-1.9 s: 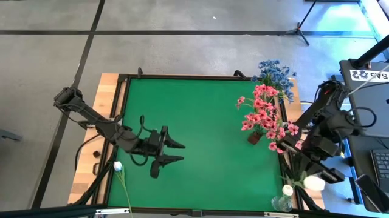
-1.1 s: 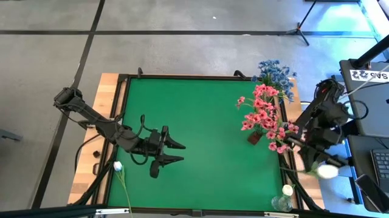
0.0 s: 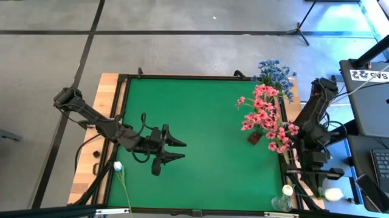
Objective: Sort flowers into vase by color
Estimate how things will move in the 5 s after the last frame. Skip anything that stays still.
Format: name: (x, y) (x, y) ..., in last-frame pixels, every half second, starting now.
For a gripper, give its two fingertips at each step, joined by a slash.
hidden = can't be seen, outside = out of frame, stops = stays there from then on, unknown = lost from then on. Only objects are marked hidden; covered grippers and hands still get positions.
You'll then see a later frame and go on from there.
white tulip: (324, 194) (322, 206) (317, 211) (312, 214) (306, 213) (299, 210) (295, 204) (291, 203) (289, 200) stops
robot's left gripper: (187, 146)/(185, 156) (187, 144)/(186, 154) (187, 144)/(186, 154) (187, 144)/(186, 154) (187, 145)/(186, 154) (188, 143)/(187, 152) (189, 137)/(189, 146) (191, 131)/(192, 137) (190, 137)/(190, 142) (190, 148)/(191, 153) (173, 167)/(177, 170)
robot's right gripper: (321, 198)/(321, 198) (316, 208)/(316, 208) (319, 212)/(319, 212) (314, 217)/(314, 217) (307, 217)/(305, 217) (301, 211)/(299, 211) (301, 204)/(290, 200) (301, 194)/(290, 190) (308, 184)/(299, 179) (313, 179)/(310, 174) (307, 170)/(305, 164)

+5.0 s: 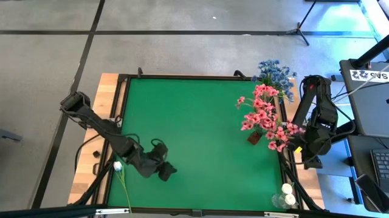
white tulip: (122, 179) (122, 179) (122, 179) (121, 179) (121, 179) (127, 178) (149, 174) (179, 157) (200, 134) (216, 127) (227, 131)
robot's left gripper: (173, 167)/(177, 170) (148, 201)/(153, 203) (131, 197)/(137, 197) (123, 189)/(129, 190) (118, 178)/(123, 179) (124, 178)/(128, 179) (149, 176)/(150, 176) (181, 160)/(181, 160) (204, 136)/(204, 136) (222, 131)/(222, 132) (235, 133)/(235, 134)
robot's right gripper: (307, 170)/(305, 164) (302, 167)/(300, 161) (297, 166)/(294, 160) (295, 166)/(293, 159) (296, 170)/(294, 164) (293, 172)/(291, 166) (297, 169)/(293, 163) (297, 159)/(288, 153) (293, 150)/(284, 138) (272, 157)/(262, 139) (249, 152)/(244, 135)

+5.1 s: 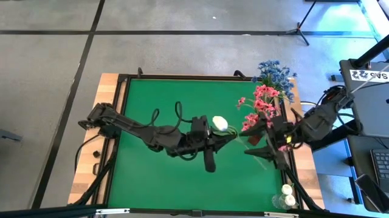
white tulip: (229, 132) (232, 142) (229, 151) (228, 156) (228, 157) (228, 158) (247, 159) (306, 197) (329, 210) (337, 214) (334, 216)
robot's left gripper: (235, 134)/(235, 135) (236, 148)/(236, 148) (234, 161)/(234, 161) (232, 156)/(232, 159) (232, 155)/(232, 156) (231, 158)/(231, 160) (211, 197)/(209, 206) (206, 208)/(203, 217) (214, 200)/(210, 209) (220, 192)/(217, 200) (216, 198)/(213, 206)
robot's right gripper: (246, 152)/(241, 136) (241, 157)/(236, 143) (233, 166)/(231, 159) (235, 169)/(235, 168) (234, 166)/(233, 164) (227, 164)/(227, 163) (240, 158)/(240, 158) (294, 204)/(294, 204) outside stops

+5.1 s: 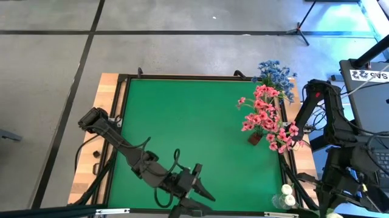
white tulip: (289, 200) (289, 200) (289, 198) (289, 196) (286, 193) stops
white tulip: (331, 216) (317, 207) (311, 205) (305, 204) (297, 200) (294, 197) (297, 198) stops
robot's left gripper: (214, 200)/(211, 208) (214, 199)/(211, 207) (210, 196)/(207, 204) (207, 200)/(203, 208) (206, 189)/(202, 196) (194, 162)/(189, 169) (181, 128)/(178, 134) (169, 119)/(167, 124) (159, 117)/(157, 122) (158, 119)/(157, 124) (158, 123)/(157, 128)
robot's right gripper: outside (315, 210)/(315, 210) (307, 206)/(307, 206) (306, 199)/(306, 199) (297, 204)/(293, 202) (307, 193)/(293, 186) (325, 165)/(308, 157) (302, 117)/(293, 107) (290, 103)/(287, 99) (290, 102)/(288, 100) (284, 123)/(283, 123)

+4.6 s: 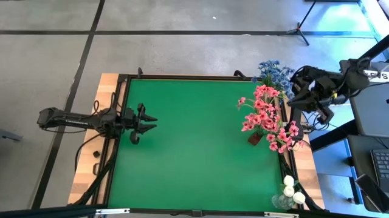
robot's right gripper: (288, 106)/(287, 104) (285, 123)/(285, 123) (269, 118)/(269, 118) (297, 104)/(297, 104) (311, 118)/(311, 118) (342, 147)/(341, 146) (342, 154)/(342, 154) (330, 165)/(329, 165) (318, 172)/(318, 172) (311, 172)/(311, 172) (288, 167)/(287, 167)

